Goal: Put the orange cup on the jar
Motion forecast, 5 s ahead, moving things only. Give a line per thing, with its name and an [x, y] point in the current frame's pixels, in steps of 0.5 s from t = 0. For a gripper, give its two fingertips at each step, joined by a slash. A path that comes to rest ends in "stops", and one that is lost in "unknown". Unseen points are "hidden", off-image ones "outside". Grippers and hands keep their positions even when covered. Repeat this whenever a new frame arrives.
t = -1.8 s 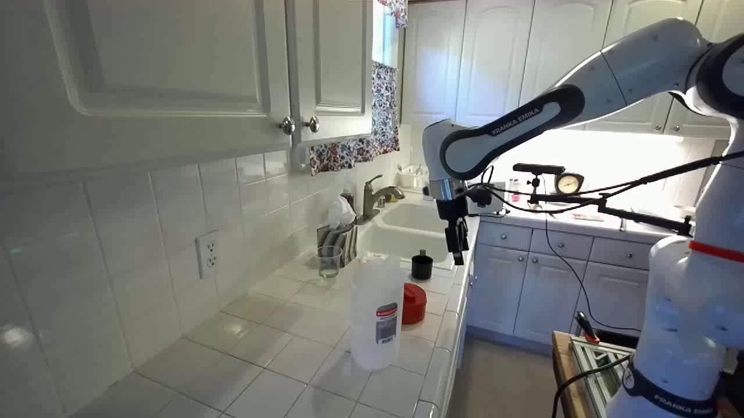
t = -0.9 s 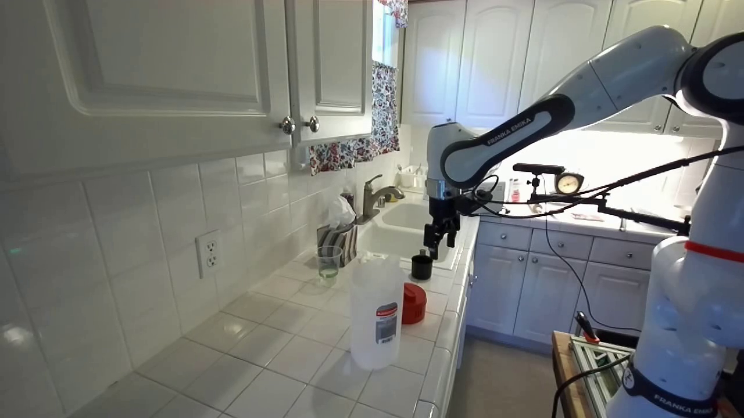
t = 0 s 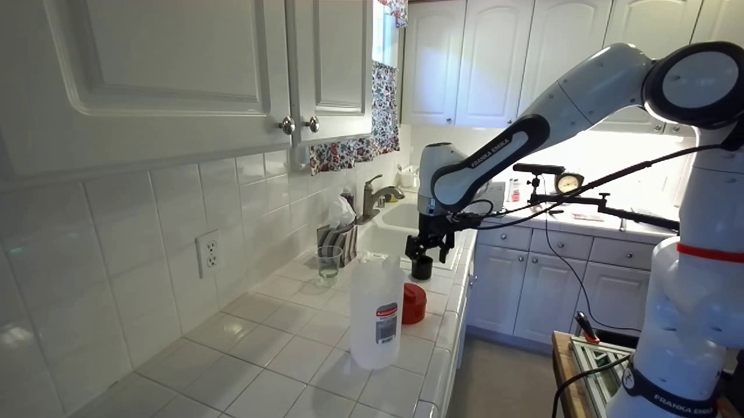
red-orange cup-shaped lid: [408, 303] [408, 303] [408, 303] [408, 303] [408, 303] [409, 301] [413, 290] [417, 279] [419, 263] [411, 247] [396, 236]
gripper: [441, 261]/[417, 269] [432, 271]/[406, 275] [426, 275]/[400, 280] [423, 278]/[399, 283] [421, 281]/[397, 287] [416, 287]/[400, 292] [411, 289]/[403, 291] [418, 270]/[410, 271] [425, 251]/[417, 252] [418, 230]/[410, 231] [402, 223]/[394, 224]

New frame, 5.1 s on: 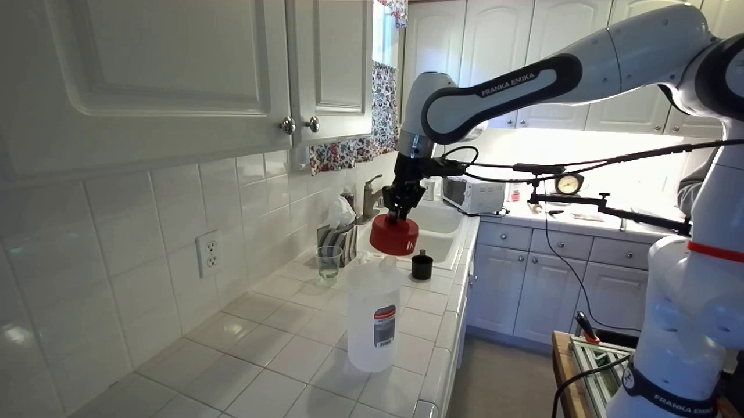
red-orange cup-shaped lid: [394, 235] [386, 237] [379, 240] [379, 250] [379, 259] [378, 267] [376, 267] stops
gripper: [400, 222]/[393, 223] [391, 218]/[384, 219] [384, 225]/[376, 228] [379, 233]/[371, 235] [385, 242]/[377, 246] [383, 249]/[375, 252] [382, 249]/[374, 252] [380, 249]/[372, 252] [376, 251]/[367, 254] [382, 248]/[363, 255] [390, 242]/[365, 252]

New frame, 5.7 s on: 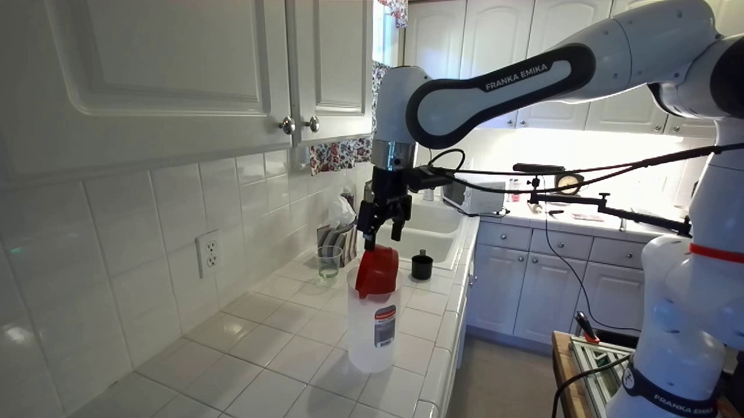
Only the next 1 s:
gripper: [394, 239]/[370, 250] [405, 225]/[382, 234] [415, 213]/[394, 220]

